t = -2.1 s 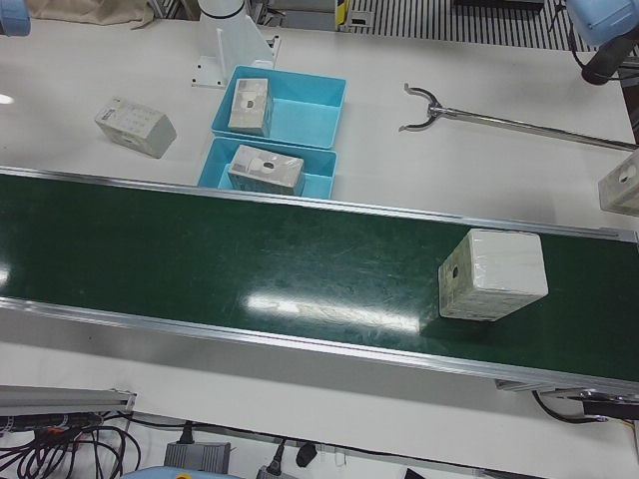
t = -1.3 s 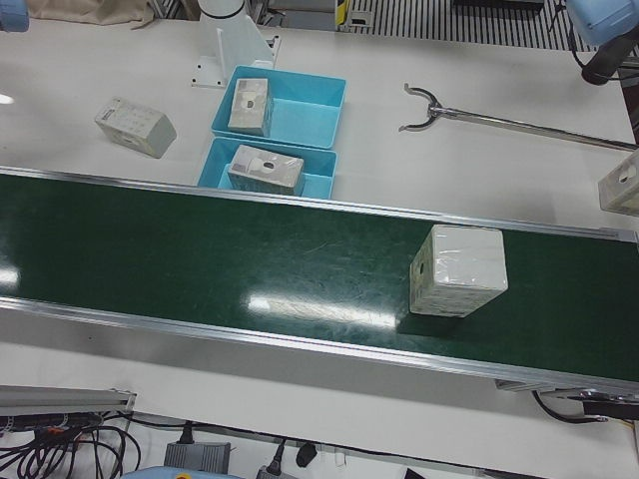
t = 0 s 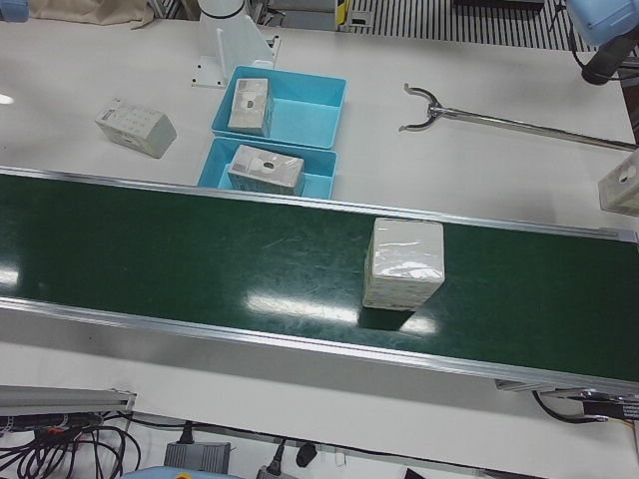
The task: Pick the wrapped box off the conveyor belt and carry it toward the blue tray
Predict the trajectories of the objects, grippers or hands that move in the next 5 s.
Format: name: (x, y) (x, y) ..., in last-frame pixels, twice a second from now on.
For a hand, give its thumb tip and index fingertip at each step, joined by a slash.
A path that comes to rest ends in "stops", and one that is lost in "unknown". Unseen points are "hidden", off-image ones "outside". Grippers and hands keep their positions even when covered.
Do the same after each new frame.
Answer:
plastic-wrapped white box: (403, 263) (382, 261) (360, 258) (338, 256) (316, 254) (294, 251) (273, 249) (253, 246) (233, 244) (214, 242) (195, 240)

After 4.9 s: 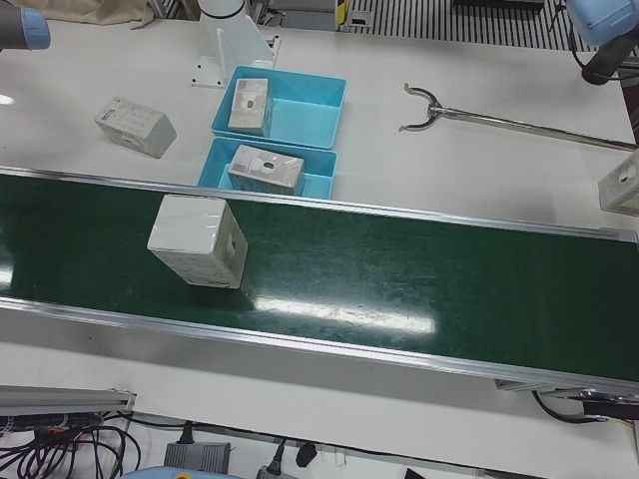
plastic-wrapped white box: (199, 241) (180, 237) (161, 235) (142, 233) (124, 231) (105, 229) (87, 227) (70, 225) (53, 223) (37, 222) (25, 220)

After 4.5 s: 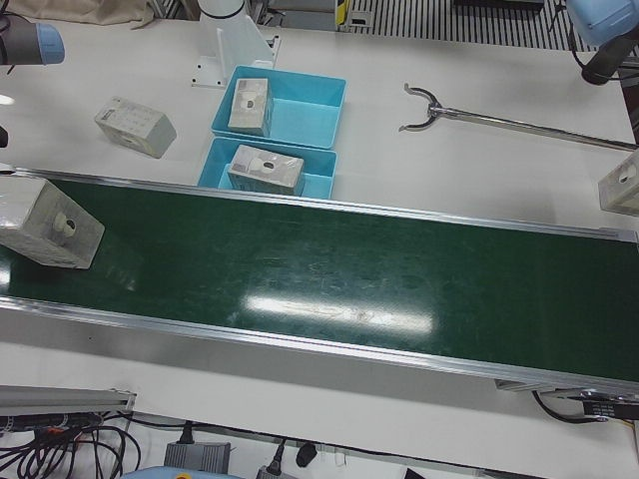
plastic-wrapped white box: (37, 222) (25, 220) (13, 218) (6, 214) (20, 191) (59, 149) (97, 107) (146, 89) (195, 72) (237, 63) (248, 86)
five-fingered robot hand: outside outside outside outside outside outside (77, 65)/(86, 140) (128, 45)/(146, 125) (179, 24)/(207, 110) (221, 10)/(255, 99) (228, 18)/(252, 102)

